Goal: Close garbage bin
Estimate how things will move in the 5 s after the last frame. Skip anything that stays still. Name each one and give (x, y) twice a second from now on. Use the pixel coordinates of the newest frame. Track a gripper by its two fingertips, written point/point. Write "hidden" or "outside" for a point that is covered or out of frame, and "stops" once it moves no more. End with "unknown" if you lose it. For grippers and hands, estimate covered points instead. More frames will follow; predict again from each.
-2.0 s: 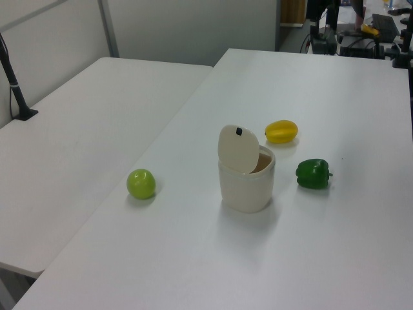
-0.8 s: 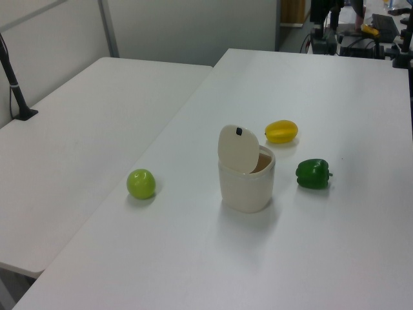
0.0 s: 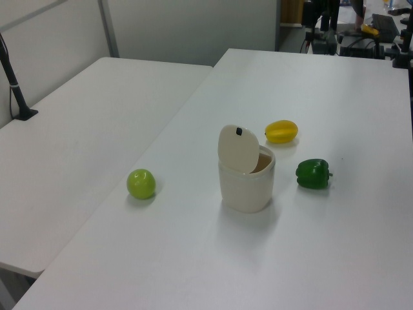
gripper: (324, 32)/(310, 41) (320, 36)/(313, 43) (317, 43)/(316, 45) (314, 47)/(314, 48) (311, 50)/(311, 50) (303, 55)/(303, 55) (299, 67)/(299, 67) (281, 96)/(281, 96) (265, 98)/(265, 98) (254, 99)/(255, 99) (244, 116)/(244, 116)

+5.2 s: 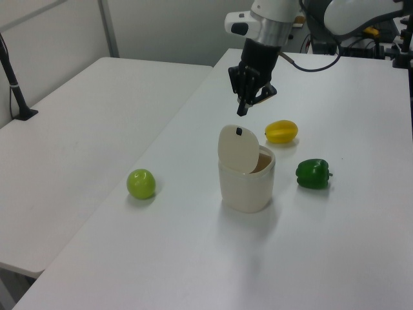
cream garbage bin lid: (238, 149) (238, 149) (238, 149) (238, 149) (240, 149) (244, 151) (246, 154) (247, 157) stops
gripper: (240, 114)/(241, 114) (239, 119)/(239, 119) (230, 132)/(230, 132) (227, 136)/(228, 136) (233, 138)/(233, 138) (242, 132)/(243, 132) (251, 138)/(251, 138) (255, 142)/(255, 142) (255, 146)/(255, 146) (255, 145)/(255, 145) (258, 122)/(259, 123)

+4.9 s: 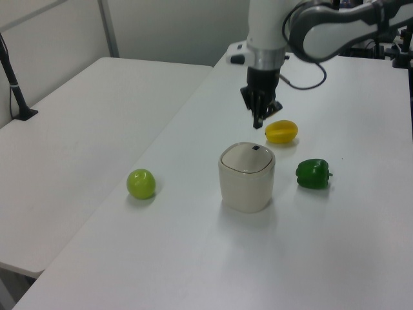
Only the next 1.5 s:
gripper: (256, 129)/(257, 129) (273, 83)/(274, 85) (291, 64)/(290, 69) (309, 48)/(299, 59)

